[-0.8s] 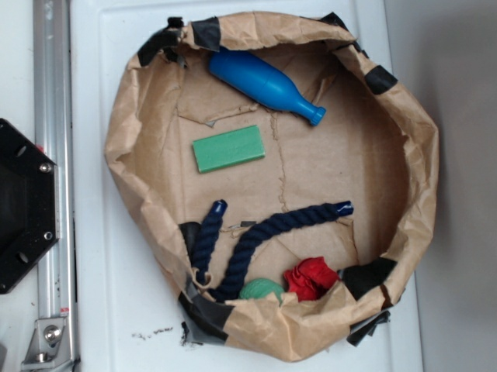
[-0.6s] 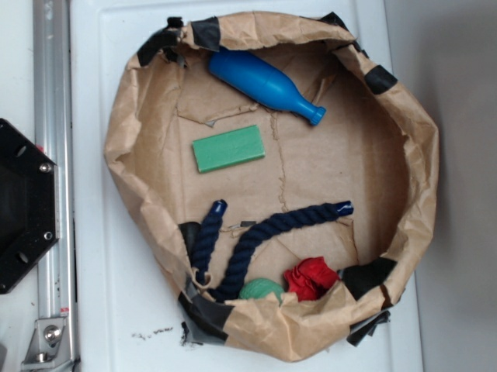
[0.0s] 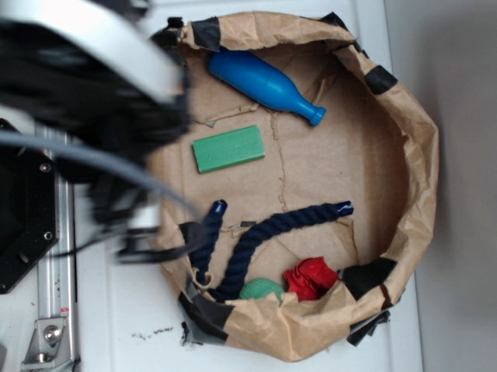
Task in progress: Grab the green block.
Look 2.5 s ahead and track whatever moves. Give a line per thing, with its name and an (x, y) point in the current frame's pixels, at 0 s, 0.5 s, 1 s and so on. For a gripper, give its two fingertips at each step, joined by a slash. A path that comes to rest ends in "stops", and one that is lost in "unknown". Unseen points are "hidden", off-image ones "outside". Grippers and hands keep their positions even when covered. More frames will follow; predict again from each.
green block: (228, 149) (228, 149) (228, 147) (239, 158) (259, 153) (265, 132)
black robot gripper: (128, 198)/(140, 120) (220, 173)/(230, 105) (223, 177)/(232, 121) (240, 174)/(246, 143) (260, 170)/(266, 136) (269, 153)/(276, 113)

